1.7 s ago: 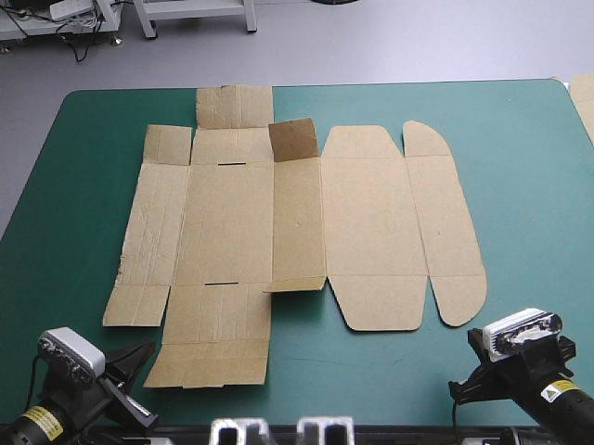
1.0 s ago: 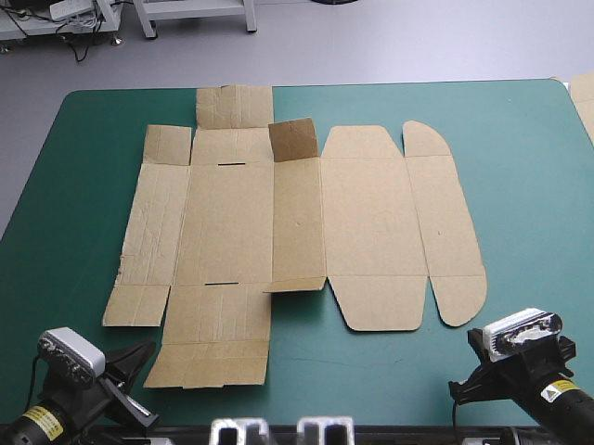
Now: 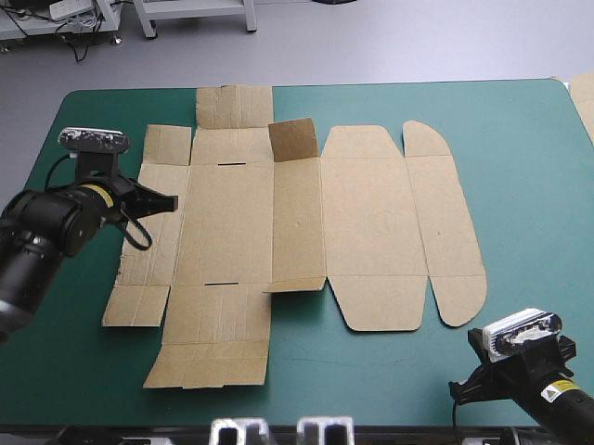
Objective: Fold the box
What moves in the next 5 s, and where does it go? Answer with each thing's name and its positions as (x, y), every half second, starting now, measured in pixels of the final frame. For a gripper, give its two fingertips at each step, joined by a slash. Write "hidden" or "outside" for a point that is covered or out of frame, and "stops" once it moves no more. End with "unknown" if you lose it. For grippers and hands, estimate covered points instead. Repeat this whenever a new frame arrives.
brown cardboard box: (293, 232) (293, 232) (293, 232) (294, 232) (296, 232) (298, 231) (302, 230) (303, 231) (326, 248) (340, 272) (346, 269)
left gripper: (135, 188)/(140, 193) (127, 206)/(126, 211) (118, 224)/(112, 229) (124, 236)/(111, 244) (153, 239)/(135, 252) (177, 242)/(157, 259) (175, 245)/(171, 249) (176, 211)/(172, 211) (215, 171)/(213, 167) (270, 154)/(269, 150) (291, 146)/(290, 145)
right gripper: (469, 333)/(474, 329) (469, 331)/(475, 328) (470, 330)/(476, 326) (471, 329)/(476, 325) (471, 329)/(476, 325) (471, 329)/(476, 325) (471, 328)/(476, 324) (471, 328)/(476, 324) (471, 328)/(476, 324) (479, 323)/(484, 319) (503, 271)/(509, 267)

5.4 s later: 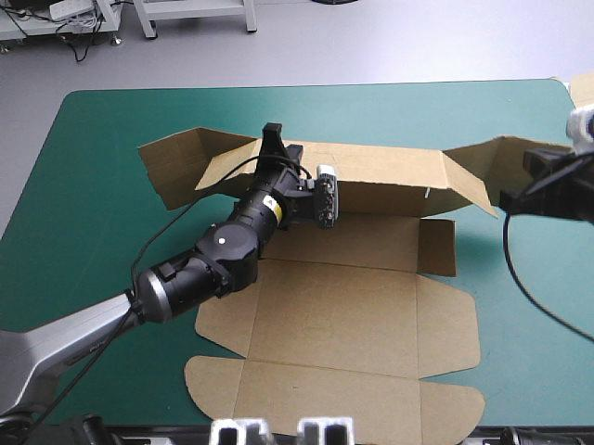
brown cardboard box: (340, 271) (342, 279) (341, 283) (333, 283) (329, 283) (328, 285) (327, 286) (329, 283) stops
left gripper: (296, 148)/(295, 156) (294, 160)/(293, 166) (291, 162)/(290, 169) (289, 161)/(288, 167) (290, 163)/(289, 169) (293, 166)/(292, 172) (296, 168)/(295, 175) (296, 167)/(295, 174) (295, 167)/(294, 173) (302, 168)/(301, 174) (303, 165)/(301, 178)
right gripper: (525, 159)/(530, 153) (495, 135)/(498, 130) (474, 153)/(475, 150) (463, 200)/(464, 195) (453, 225)/(457, 219) (442, 237)/(451, 230) (431, 250)/(446, 239) (421, 242)/(441, 229) (412, 227)/(434, 217) (420, 202)/(438, 197) (413, 199)/(423, 198)

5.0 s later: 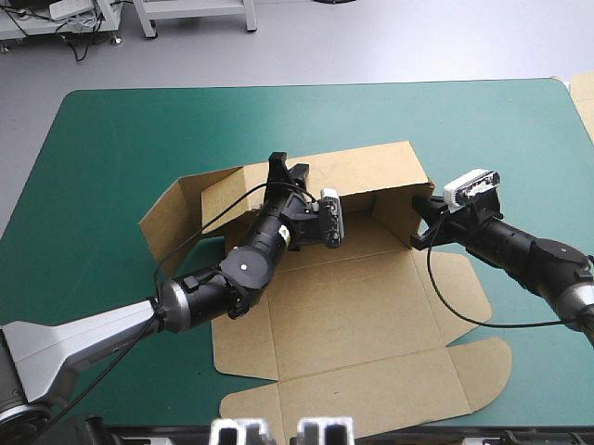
brown cardboard box: (331, 284) (331, 284) (332, 283) (334, 283) (334, 283) (333, 280) (333, 276) (332, 275) (334, 273) (337, 270) (346, 244)
left gripper: (303, 165)/(301, 178) (335, 188)/(331, 201) (303, 161)/(301, 179) (157, 85)/(161, 109) (93, 118)/(96, 132) (93, 143)/(93, 155) (93, 168)/(90, 177) (99, 207)/(92, 212) (109, 212)/(100, 215) (120, 195)/(112, 199) (120, 159)/(115, 162)
right gripper: (413, 199)/(422, 198) (415, 199)/(423, 198) (411, 197)/(419, 195) (399, 190)/(407, 188) (401, 179)/(410, 179) (409, 161)/(422, 163) (417, 143)/(435, 147) (408, 158)/(425, 158) (399, 166)/(412, 164) (396, 162)/(404, 160) (420, 130)/(427, 129)

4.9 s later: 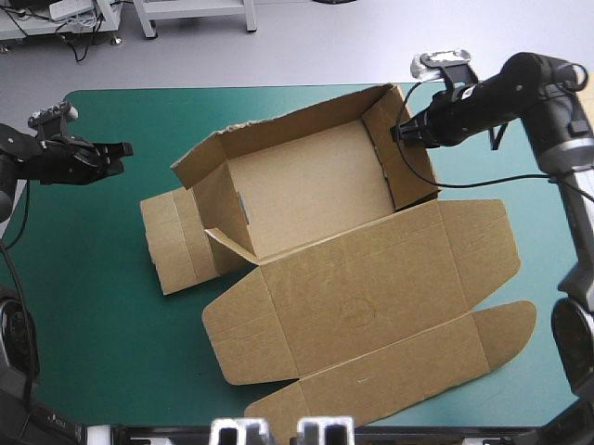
brown cardboard box: (343, 256) (352, 207) (325, 162) (325, 164) (325, 166) (328, 167) (338, 167) (340, 162) (338, 169) (334, 176) (335, 180)
left gripper: (122, 168)/(116, 172) (112, 130)/(111, 134) (116, 105)/(116, 109) (140, 102)/(140, 107) (163, 99)/(163, 104) (188, 97)/(188, 102) (217, 97)/(217, 103) (229, 102)/(229, 108) (232, 101)/(232, 108) (236, 107)/(235, 114) (231, 113)/(229, 121)
right gripper: (405, 139)/(411, 137) (468, 100)/(474, 101) (483, 53)/(489, 57) (469, 54)/(475, 57) (455, 54)/(460, 58) (443, 55)/(449, 58) (441, 55)/(447, 58) (441, 55)/(447, 59) (435, 59)/(440, 62) (420, 66)/(425, 68) (411, 72)/(416, 75)

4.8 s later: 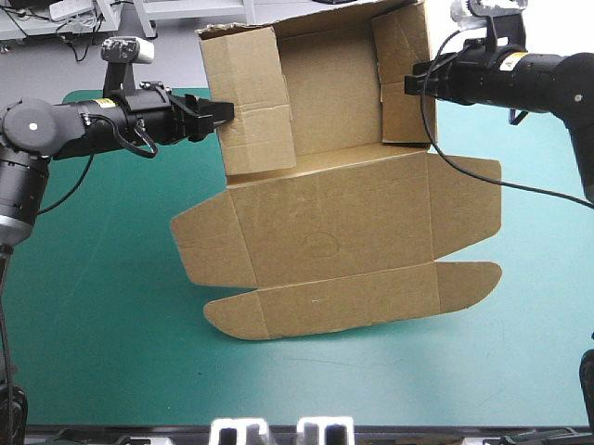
brown cardboard box: (332, 176) (334, 187) (315, 206) (312, 247) (314, 271) (313, 277) (313, 278) (315, 276) (315, 276) (320, 278) (355, 274)
left gripper: (233, 108)/(232, 115) (226, 120)/(223, 128) (211, 127)/(204, 132) (224, 154)/(218, 157) (243, 175)/(238, 177) (246, 179)/(240, 181) (244, 165)/(235, 167) (241, 131)/(224, 135) (173, 166)/(165, 172) (117, 226)/(117, 232) (94, 285)/(96, 291)
right gripper: (414, 70)/(420, 72) (407, 80)/(413, 83) (405, 104)/(411, 106) (396, 144)/(402, 145) (388, 175)/(393, 175) (380, 186)/(388, 186) (380, 176)/(394, 175) (389, 142)/(411, 142) (384, 169)/(406, 167) (382, 187)/(398, 184) (417, 189)/(422, 188)

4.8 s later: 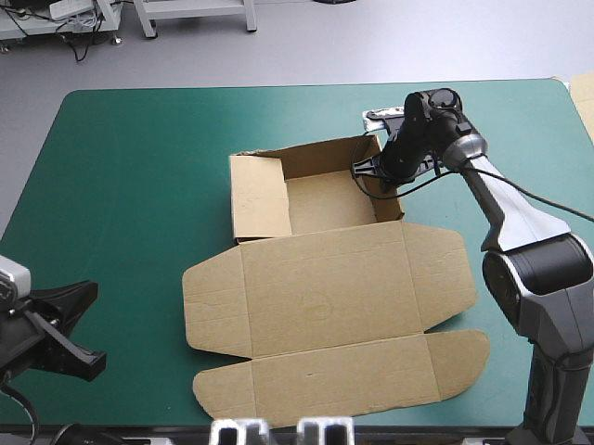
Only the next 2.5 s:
brown cardboard box: (327, 280) (401, 265) (475, 250) (506, 244) stops
left gripper: (95, 285)/(97, 291) (92, 285)/(95, 291) (90, 285)/(93, 291) (97, 297)/(100, 303) (111, 319)/(115, 324) (124, 340)/(130, 344)
right gripper: (383, 188)/(390, 187) (470, 190)/(474, 190) (557, 191)/(558, 192) (574, 217)/(577, 217) (540, 260)/(548, 259) (506, 303)/(519, 301)

